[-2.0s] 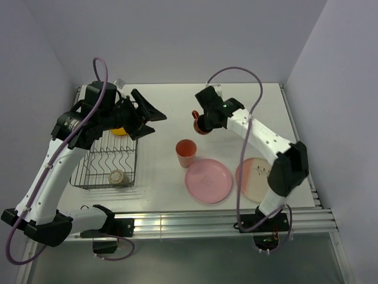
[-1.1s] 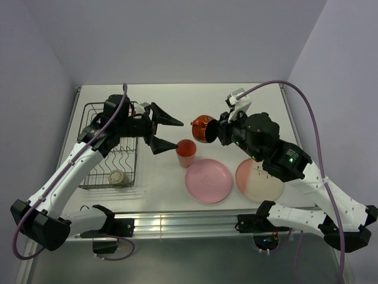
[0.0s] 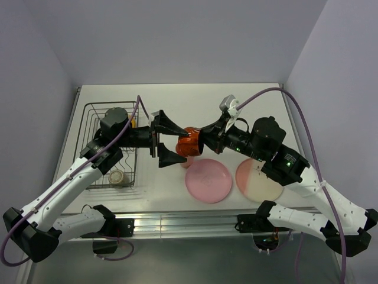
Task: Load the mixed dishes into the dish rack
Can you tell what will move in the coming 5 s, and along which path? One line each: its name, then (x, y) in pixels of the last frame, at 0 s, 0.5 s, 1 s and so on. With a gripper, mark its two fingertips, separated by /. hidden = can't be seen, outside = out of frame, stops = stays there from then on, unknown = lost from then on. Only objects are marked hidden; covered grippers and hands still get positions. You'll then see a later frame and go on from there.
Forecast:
red-orange ceramic mug: (190, 142) (189, 139) (185, 138) (183, 138) (181, 138) (179, 139) (178, 136) (176, 134) (152, 135) (122, 130) (104, 132)
robot's left gripper: (186, 159)/(188, 134) (188, 154)/(189, 131) (188, 154)/(189, 130) (188, 154)/(188, 130) (188, 154)/(188, 130) (187, 154)/(186, 131) (187, 150)/(185, 127) (185, 147)/(183, 124) (160, 143)/(158, 119) (125, 141)/(130, 120) (101, 145)/(112, 127)
robot's right gripper: (194, 131)/(195, 130) (192, 128)/(193, 127) (188, 128)/(189, 127) (187, 127)/(187, 126) (183, 127)/(184, 127) (182, 128)/(182, 127) (177, 131)/(185, 121) (182, 129)/(194, 116) (201, 131)/(214, 119) (215, 133)/(229, 122) (217, 134)/(232, 124)

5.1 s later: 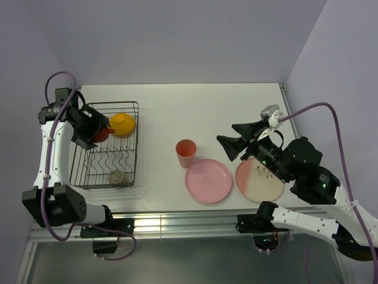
robot's left gripper: (97, 144)/(109, 127) (89, 139)/(102, 125) (87, 142)/(101, 131) (91, 144)/(106, 134) (94, 146)/(109, 137) (94, 146)/(109, 138) (94, 148)/(109, 139) (95, 145)/(111, 135) (88, 135)/(105, 122) (110, 134)/(123, 116) (118, 138)/(131, 119)
robot's right gripper: (216, 134)/(231, 124) (213, 138)/(227, 128) (218, 133)/(234, 125) (220, 133)/(235, 125) (221, 134)/(235, 127) (207, 136)/(222, 130) (203, 139)/(217, 133) (203, 140)/(217, 134) (204, 138)/(218, 135) (197, 140)/(209, 138) (191, 151)/(200, 149)

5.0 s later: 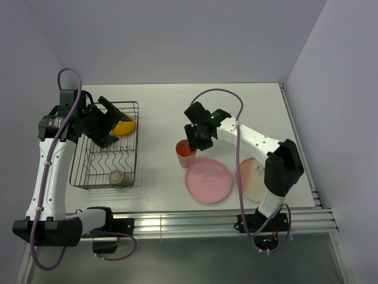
salmon plastic tumbler: (186, 153) (184, 145) (180, 135) (177, 126) (178, 120) (179, 117) (180, 116) (180, 116) (175, 115) (143, 116) (128, 123)
robot's left gripper: (118, 138)/(131, 119) (124, 139)/(136, 121) (150, 129)/(159, 113) (160, 124)/(168, 111) (163, 126)/(167, 115) (167, 125)/(170, 115) (167, 125)/(170, 115) (167, 124)/(170, 116) (164, 123)/(168, 115) (131, 120)/(141, 110) (111, 134)/(124, 124)
robot's right gripper: (191, 151)/(200, 149) (194, 145)/(195, 144) (194, 130)/(194, 130) (183, 131)/(183, 131) (181, 123)/(181, 123) (180, 123)/(180, 124) (180, 125)/(180, 126) (180, 125)/(180, 126) (191, 118)/(188, 134) (197, 112)/(201, 124) (210, 131)/(222, 139)

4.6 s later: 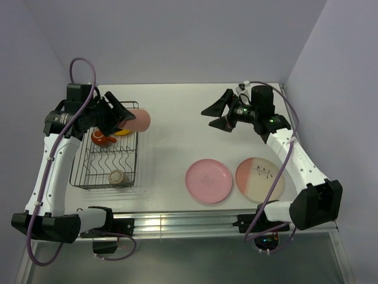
salmon plastic tumbler: (133, 120) (125, 125) (119, 129) (121, 133) (124, 137) stops
pink plate: (209, 180) (209, 180) (209, 180) (209, 180) (209, 180) (209, 180) (207, 180) (200, 178) (193, 166) (184, 152) (177, 149)
robot's left gripper: (123, 127)/(134, 116) (110, 135)/(123, 125) (111, 130)/(125, 122) (116, 138)/(129, 131) (117, 139)/(130, 131) (113, 138)/(131, 127) (111, 131)/(129, 118) (123, 135)/(139, 121) (141, 148)/(155, 136) (153, 151)/(167, 142) (156, 150)/(168, 143)
robot's right gripper: (202, 112)/(209, 123) (212, 134)/(225, 141) (215, 139)/(228, 145) (220, 146)/(235, 150) (224, 163)/(240, 165) (221, 178)/(237, 180) (220, 191)/(234, 195) (217, 187)/(217, 187) (214, 168)/(214, 168) (205, 157)/(205, 157) (199, 157)/(199, 157)

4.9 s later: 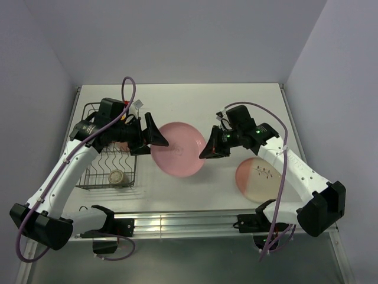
pink plate: (178, 149) (175, 148) (169, 141) (135, 129) (77, 134) (74, 139) (83, 142) (84, 146) (84, 151) (86, 153) (88, 156)
robot's left gripper: (154, 152)/(168, 144) (158, 147)/(164, 144) (150, 144)/(151, 143) (118, 136)/(119, 135) (64, 150)/(66, 148) (60, 151)/(62, 150) (68, 148)/(70, 147) (67, 148)/(69, 147) (62, 152)/(64, 151) (68, 155)/(70, 154) (72, 156)/(74, 156)
robot's right gripper: (201, 157)/(201, 157) (194, 155)/(194, 155) (183, 141)/(194, 145) (188, 127)/(199, 130) (202, 132)/(214, 137) (202, 136)/(214, 141) (203, 139)/(215, 144) (202, 140)/(213, 145) (202, 143)/(213, 148) stops

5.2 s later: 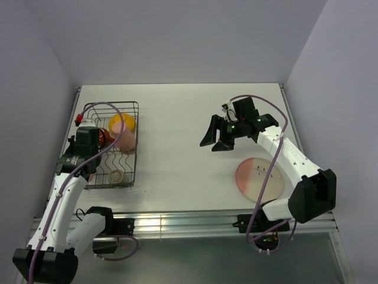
pink plate: (89, 157) (89, 156) (90, 155) (94, 152) (96, 153) (97, 154) (96, 154) (94, 154) (92, 155) stops
robot's left gripper: (73, 157)/(75, 157) (73, 157)/(81, 157) (61, 158)/(85, 154) (41, 136)/(69, 126) (59, 140)/(84, 130) (79, 145)/(103, 141) (82, 145)/(105, 143) (74, 149)/(98, 147) (66, 151)/(90, 148) (60, 154)/(84, 149) (56, 157)/(80, 152)
robot's right gripper: (201, 144)/(212, 149) (201, 144)/(212, 149) (201, 144)/(212, 149) (202, 141)/(213, 146) (210, 138)/(222, 144) (217, 138)/(228, 146) (216, 139)/(227, 147) (214, 140)/(224, 147) (211, 142)/(221, 149) (209, 143)/(219, 150) (205, 143)/(216, 150)

